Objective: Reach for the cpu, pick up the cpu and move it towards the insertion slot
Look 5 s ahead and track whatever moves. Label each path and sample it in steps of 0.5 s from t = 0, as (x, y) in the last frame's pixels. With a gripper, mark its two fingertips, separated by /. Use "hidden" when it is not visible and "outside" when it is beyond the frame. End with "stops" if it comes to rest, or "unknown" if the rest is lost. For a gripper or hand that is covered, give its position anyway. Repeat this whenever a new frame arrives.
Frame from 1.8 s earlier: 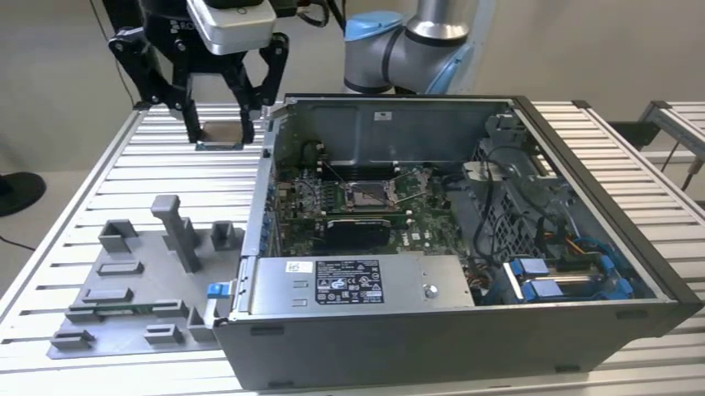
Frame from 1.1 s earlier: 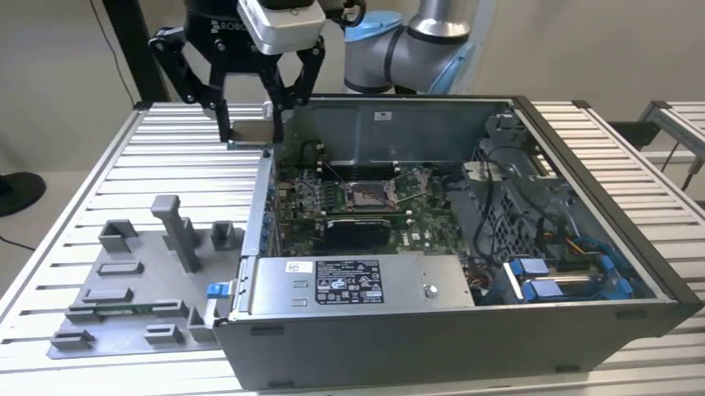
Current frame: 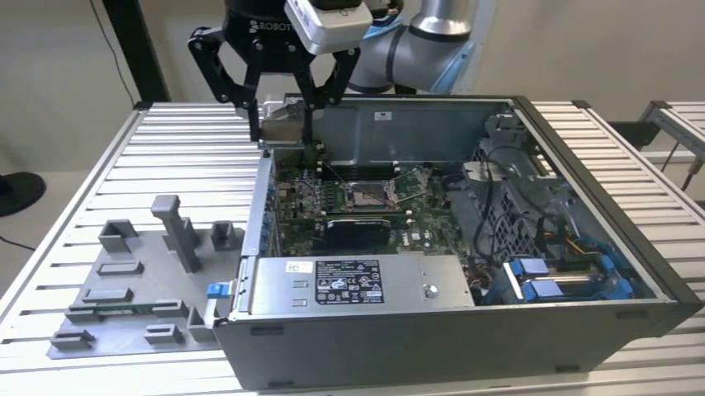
square cpu chip: (282, 133) (294, 133) (305, 133) (315, 133) (319, 133) (323, 133) (327, 133) (335, 133) (355, 132) (373, 132) (381, 131)
gripper: (293, 144)/(293, 144) (304, 144)/(304, 144) (313, 144)/(313, 144) (323, 144)/(323, 144) (331, 143)/(331, 143) (335, 143)/(335, 143) (335, 143)/(335, 143) (343, 143)/(343, 143) (360, 143)/(360, 143) (378, 143)/(378, 143) (387, 143)/(387, 143)

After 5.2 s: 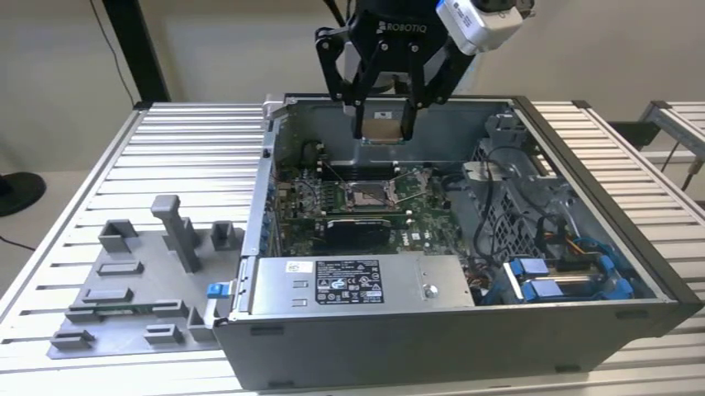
square cpu chip: (382, 131) (382, 131) (382, 130) (382, 127) (382, 122) (383, 117) (384, 113) (387, 108) (390, 104) (393, 101) (395, 98)
gripper: (388, 143)/(388, 143) (388, 143)/(388, 143) (388, 142)/(388, 142) (388, 139)/(388, 139) (388, 134)/(388, 134) (388, 129)/(388, 129) (389, 124)/(389, 124) (392, 119)/(392, 119) (395, 115)/(395, 115) (398, 111)/(398, 111) (400, 108)/(400, 108)

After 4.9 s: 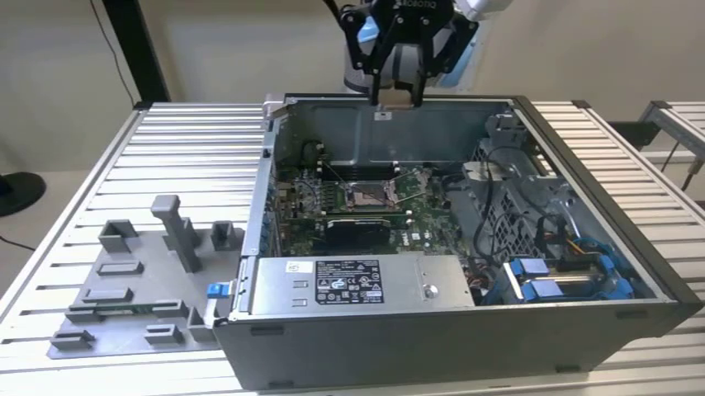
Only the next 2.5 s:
square cpu chip: (395, 99) (393, 94) (391, 89) (389, 84) (387, 80) (386, 76)
gripper: (400, 108)/(400, 108) (400, 105)/(400, 105) (396, 97)/(396, 97) (393, 89)/(393, 89) (390, 82)/(390, 82) (389, 79)/(389, 79)

